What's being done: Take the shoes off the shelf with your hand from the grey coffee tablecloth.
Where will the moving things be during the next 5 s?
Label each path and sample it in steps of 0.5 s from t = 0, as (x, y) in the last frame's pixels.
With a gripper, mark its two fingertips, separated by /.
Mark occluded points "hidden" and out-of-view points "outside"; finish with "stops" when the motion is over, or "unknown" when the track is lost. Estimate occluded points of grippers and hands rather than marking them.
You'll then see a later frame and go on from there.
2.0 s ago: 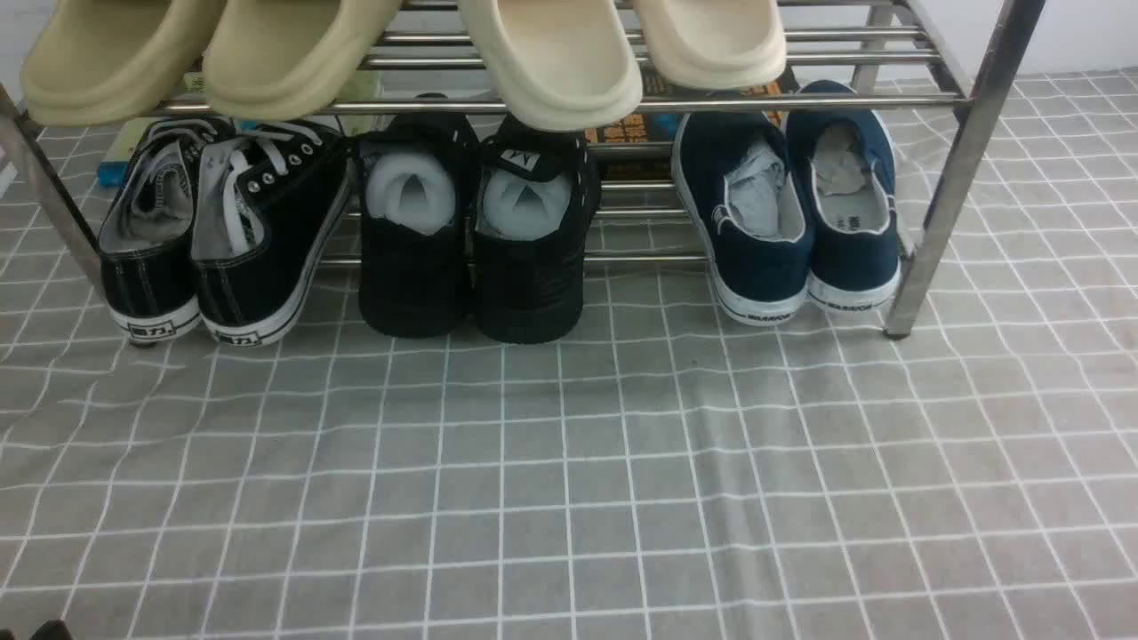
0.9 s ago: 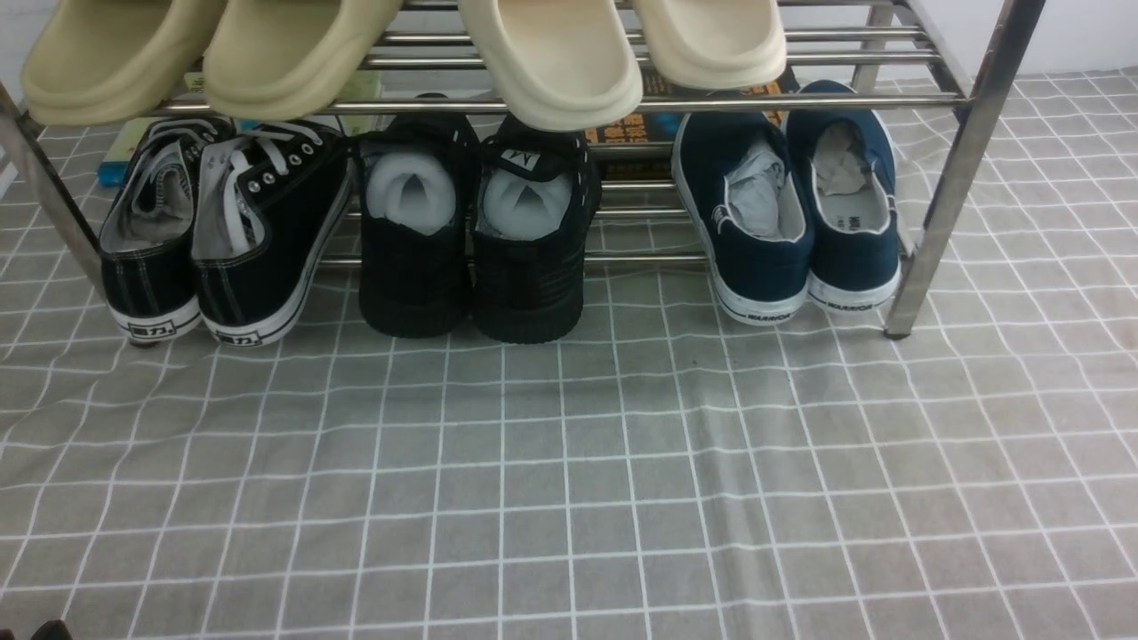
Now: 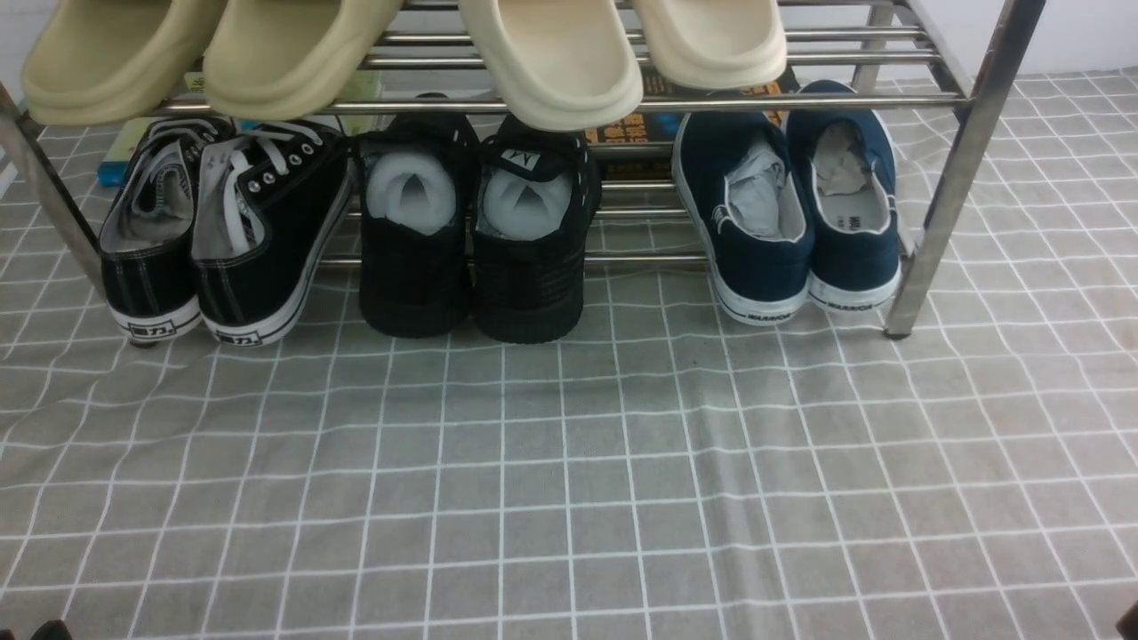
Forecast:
navy slip-on shoe: (743, 210) (743, 210) (743, 210) (743, 210) (744, 212) (745, 215) (763, 277) (737, 381) (717, 449) (708, 462) (708, 462)
robot's right gripper: outside outside (991, 501)/(1018, 496) (780, 291)/(836, 265) (704, 265)/(752, 232) (720, 268)/(729, 262) (742, 329)/(748, 325) (713, 480)/(719, 476) (672, 485)/(688, 477) (740, 285)/(813, 259) (788, 235)/(850, 209)

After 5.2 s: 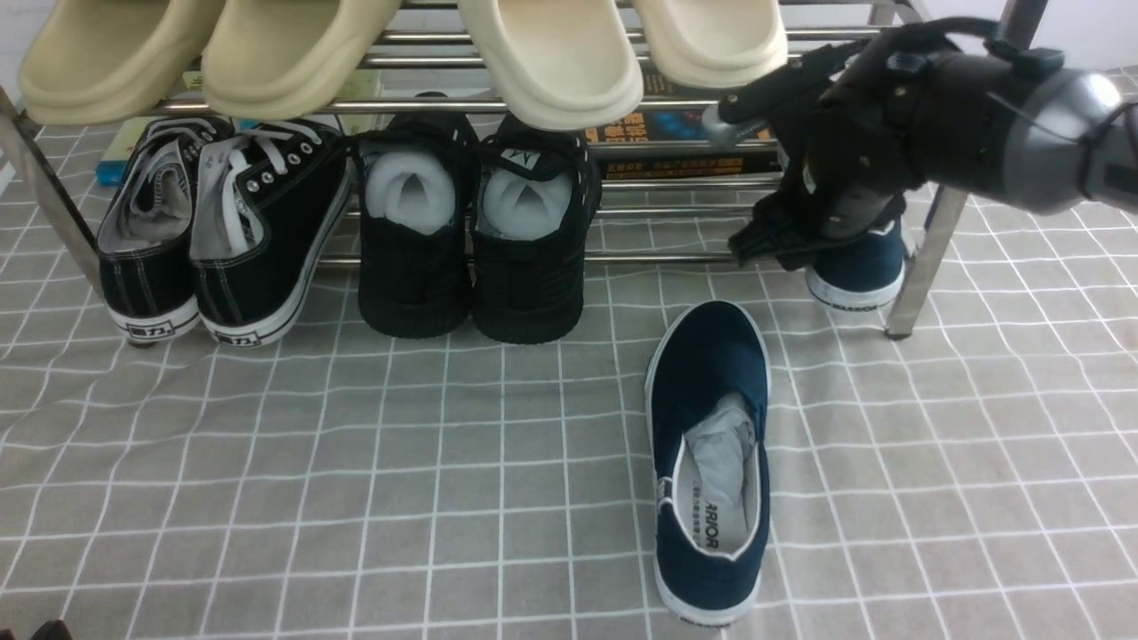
navy slip-on shoe: (845, 197) (855, 262) (869, 405) (852, 450) (846, 459) (839, 468) stops
robot's right gripper: (787, 247)/(839, 221) (832, 278)/(837, 276) (836, 463)/(841, 461) (803, 497)/(812, 495) (819, 459)/(861, 444) outside (1065, 495)/(1065, 495) (1062, 470)/(1063, 469) (1094, 492)/(1096, 491) outside outside

